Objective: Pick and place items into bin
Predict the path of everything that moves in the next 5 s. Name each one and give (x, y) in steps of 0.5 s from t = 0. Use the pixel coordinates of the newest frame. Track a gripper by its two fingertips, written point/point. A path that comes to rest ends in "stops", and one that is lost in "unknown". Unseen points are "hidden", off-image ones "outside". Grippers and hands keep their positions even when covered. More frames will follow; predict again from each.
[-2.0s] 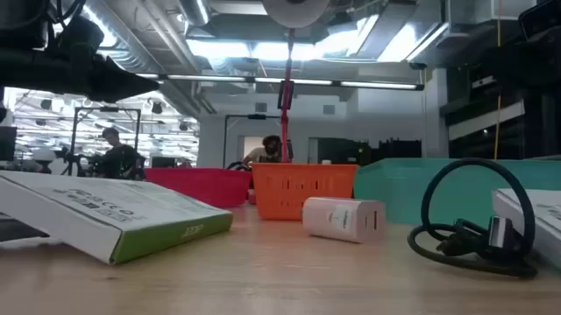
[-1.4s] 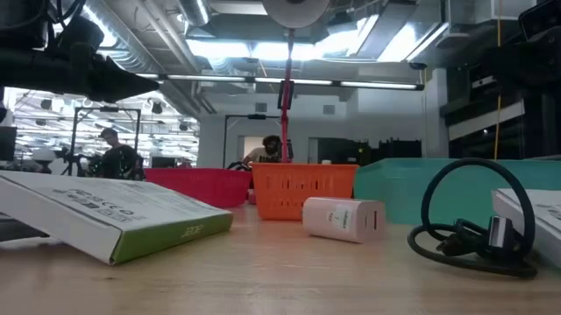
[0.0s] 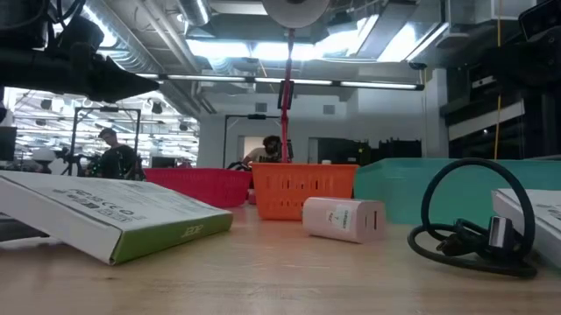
robot's left gripper: (157, 86)/(157, 86) (157, 86)/(157, 86) (157, 86)/(157, 86) (153, 78)/(153, 78) (150, 75)/(150, 75) (150, 63)/(150, 62) (150, 68)/(150, 67) (146, 64)/(146, 64) (149, 65)/(149, 65) (151, 67)/(151, 67) (153, 69)/(152, 69)
robot's right gripper: (481, 56)/(481, 56) (481, 56)/(481, 56) (481, 56)/(481, 56) (481, 55)/(481, 55) (470, 55)/(470, 55) (461, 58)/(461, 58) (461, 58)/(461, 58) (461, 56)/(461, 56) (453, 66)/(453, 66) (482, 72)/(482, 72) outside

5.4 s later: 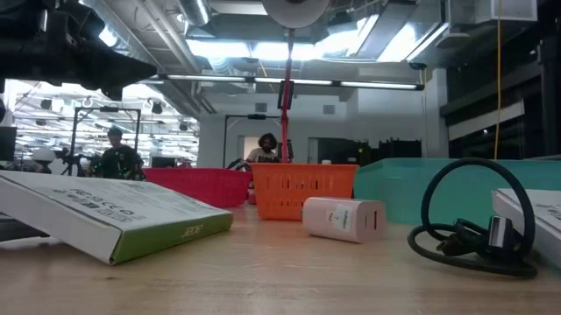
white and green Acer box 1: (545, 224) (545, 224) (545, 224) (545, 224) (545, 224) (545, 224) (545, 224) (545, 224) (545, 224) (545, 221) (545, 213)

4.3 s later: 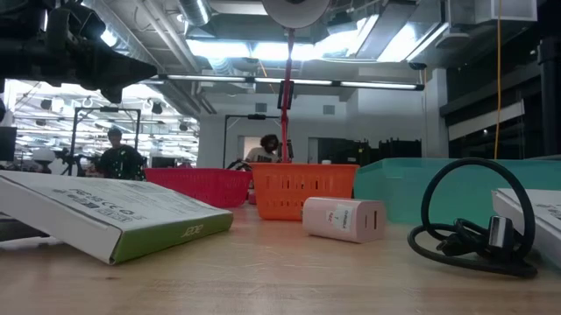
white and green Acer box 1: (545, 224) (545, 216) (545, 212) (544, 218) (544, 231) (543, 240) stops
coiled black USB cable: (474, 222) (478, 221) (470, 219) (451, 218) (444, 219) (440, 221) stops

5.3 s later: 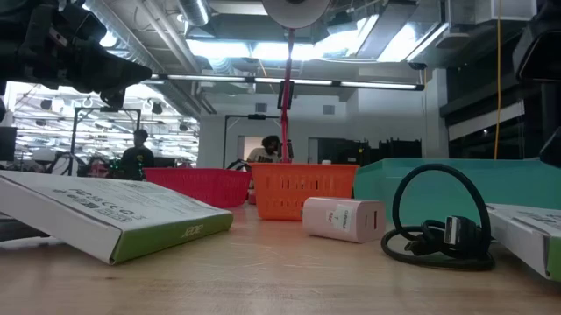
robot's left gripper: (150, 73)/(149, 73) (148, 72)/(148, 72) (141, 66)/(141, 66) stops

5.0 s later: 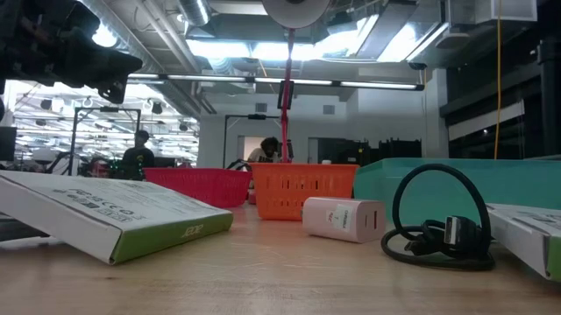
white and green Acer box 1: (543, 237) (543, 237) (539, 251) stops
coiled black USB cable: (439, 221) (439, 221) (428, 221) stops
robot's left gripper: (139, 64)/(139, 64) (139, 64)/(139, 64) (139, 64)/(139, 64) (138, 62)/(138, 62) (140, 46)/(140, 46) (173, 13)/(172, 13) (259, 5)/(258, 4) outside outside outside outside

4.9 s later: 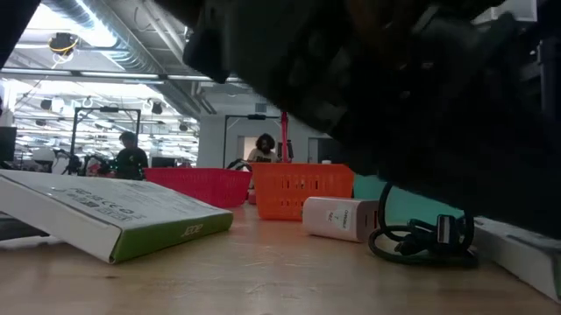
white and green Acer box 1: (538, 252) (538, 244) (542, 237) (547, 219) (543, 194) (541, 111) (504, 46) (453, 30) (436, 71) (432, 118) (433, 152)
white and green Acer box 2: (107, 214) (107, 214) (107, 214) (107, 214) (108, 214) (108, 214) (109, 215) (112, 216) (120, 219) (124, 221) (124, 221)
pink USB charger: (344, 220) (344, 220) (344, 220) (321, 219) (287, 217) stops
robot's left gripper: outside outside outside outside outside outside outside (215, 19)/(215, 19) (215, 36)/(215, 36) (225, 48)/(225, 48) (225, 48)/(225, 48)
robot's right gripper: outside outside outside outside outside outside outside (459, 10)/(457, 15) (434, 61)/(434, 63) (436, 110)/(437, 112) (430, 144)/(432, 145)

